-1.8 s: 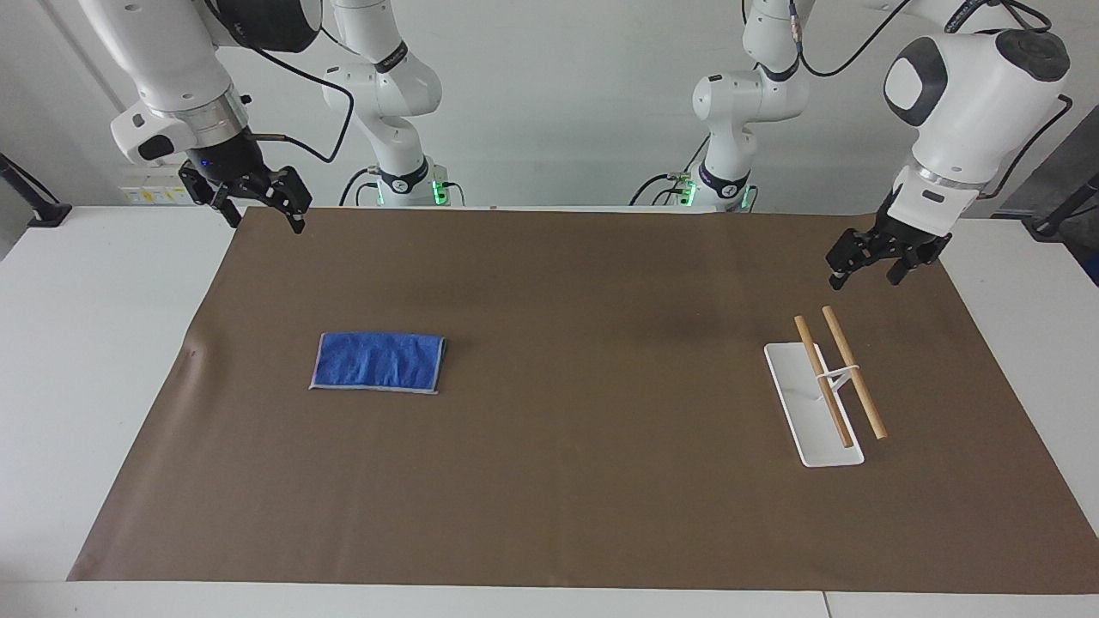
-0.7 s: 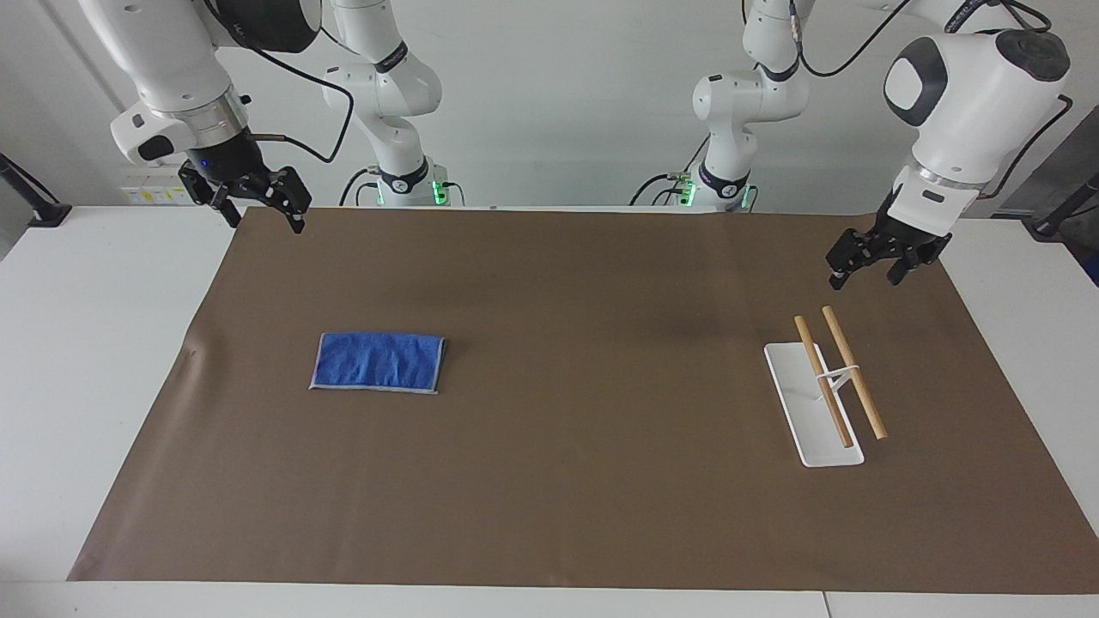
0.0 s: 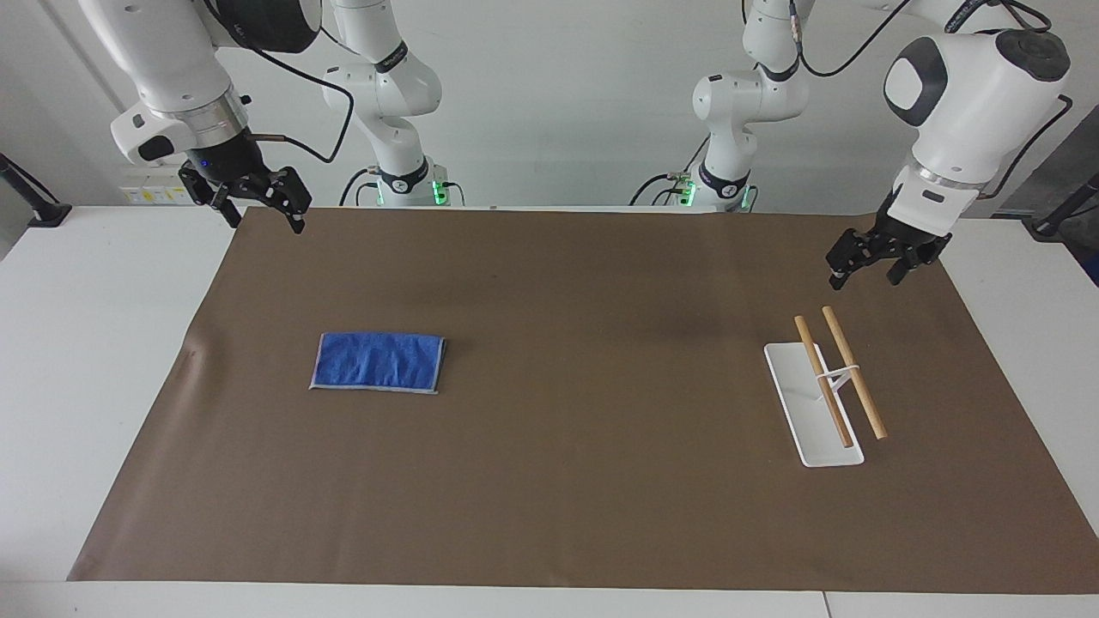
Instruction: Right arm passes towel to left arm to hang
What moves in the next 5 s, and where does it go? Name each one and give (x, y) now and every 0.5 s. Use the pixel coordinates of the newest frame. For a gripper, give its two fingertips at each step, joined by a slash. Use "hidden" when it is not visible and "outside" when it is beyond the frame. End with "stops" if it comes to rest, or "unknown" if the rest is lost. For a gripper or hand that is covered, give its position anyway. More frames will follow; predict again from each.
blue towel: (378, 362) (378, 362) (378, 362) (378, 362) (378, 362) (378, 362) (384, 368) (412, 372) (473, 363) (559, 342) (619, 321)
robot's left gripper: (838, 285)/(891, 280) (838, 285)/(891, 280) (838, 285)/(891, 280) (838, 285)/(891, 280) (838, 285)/(891, 280) (838, 285)/(891, 280) (838, 285)/(891, 280) (837, 284)/(890, 279) (848, 291)/(890, 274) (812, 314)/(825, 288) (747, 334)/(742, 306)
robot's right gripper: (238, 222)/(296, 229) (243, 259)/(301, 264) (304, 330)/(357, 331) (329, 364)/(377, 361) (340, 365)/(386, 362) (353, 368)/(378, 366) (368, 367)/(370, 367) (396, 363)/(398, 363) (462, 353)/(463, 353) (555, 335)/(556, 335) (609, 310)/(609, 310)

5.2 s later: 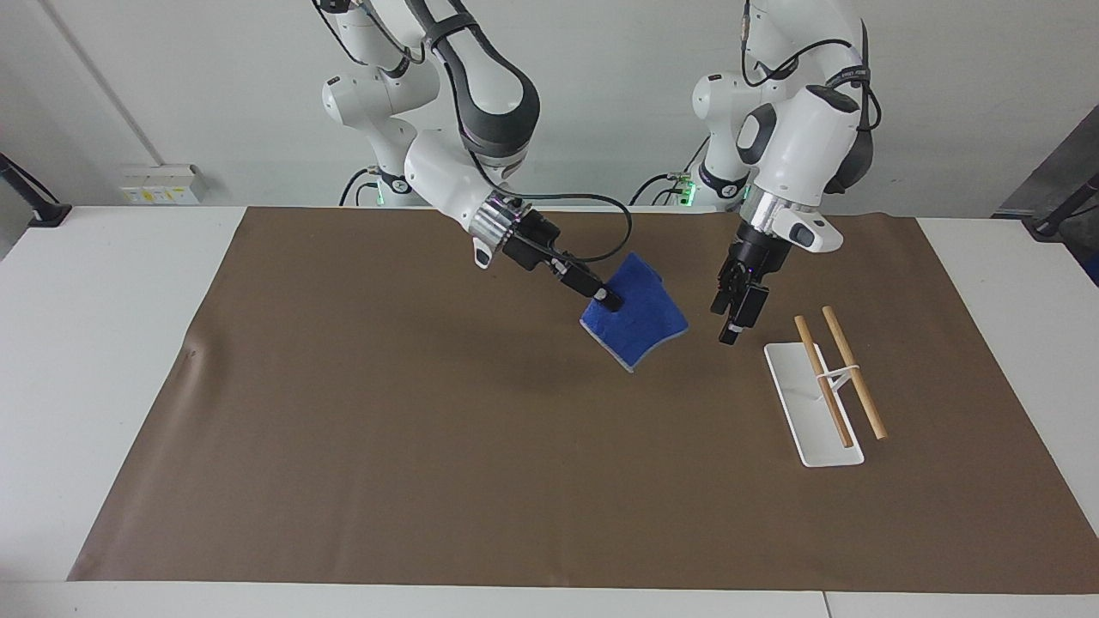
blue towel: (634, 312) (638, 312) (637, 314) (637, 317) (637, 318) (634, 345) (680, 352) (740, 368) (771, 373) (823, 376) (848, 376)
robot's left gripper: (729, 340)/(720, 313) (687, 345)/(675, 320) (679, 345)/(670, 330) (673, 354)/(672, 349) (673, 353)/(672, 352) (678, 355)/(678, 355) (701, 364)/(702, 364) (774, 381)/(774, 380) (824, 385)/(824, 385) (871, 385)/(871, 385) (914, 383)/(913, 382)
robot's right gripper: (617, 306)/(617, 307) (626, 308)/(626, 308) (626, 308)/(626, 309) (625, 310)/(625, 310) (625, 310)/(625, 311) (601, 326)/(607, 327) (532, 358)/(565, 345) (435, 390)/(485, 374) (334, 384)/(393, 371) (254, 309)/(320, 309) (203, 217)/(266, 222)

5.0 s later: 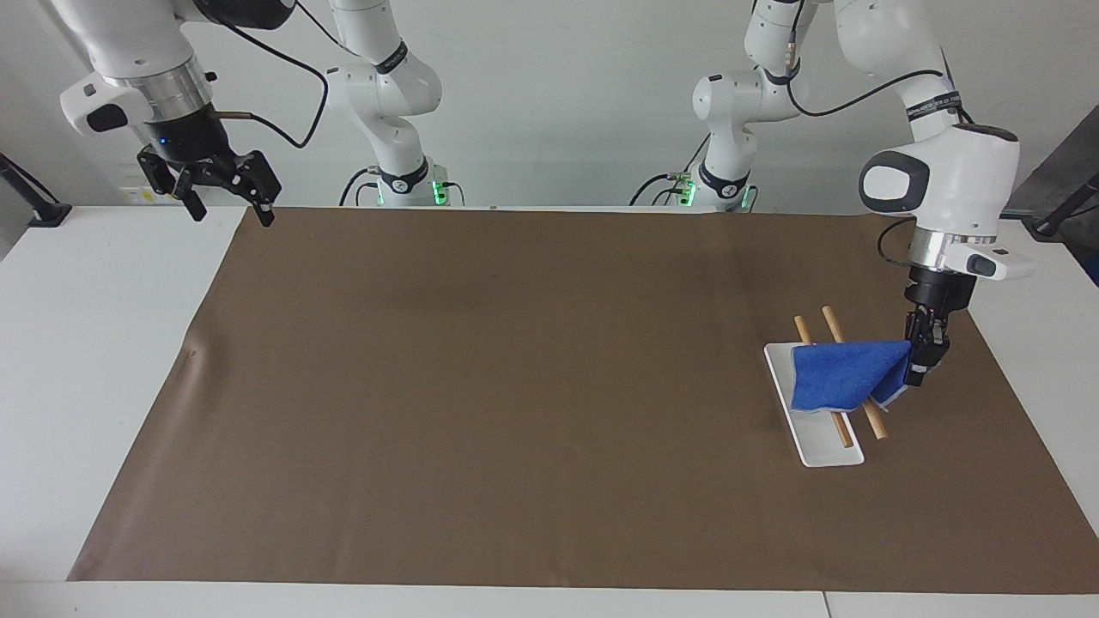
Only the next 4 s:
robot's left gripper: (912, 383)/(912, 382) (929, 381)/(929, 381) (930, 378)/(930, 377) (930, 382)/(926, 366) (927, 376)/(927, 352) (933, 350)/(946, 322) (917, 309)/(942, 287) (872, 262)/(914, 247) (859, 244)/(911, 229)
robot's right gripper: (203, 219)/(266, 225) (213, 206)/(274, 212) (221, 211)/(281, 216) (223, 211)/(283, 216) (223, 210)/(283, 216) (223, 211)/(283, 216) (234, 222)/(294, 226) stops

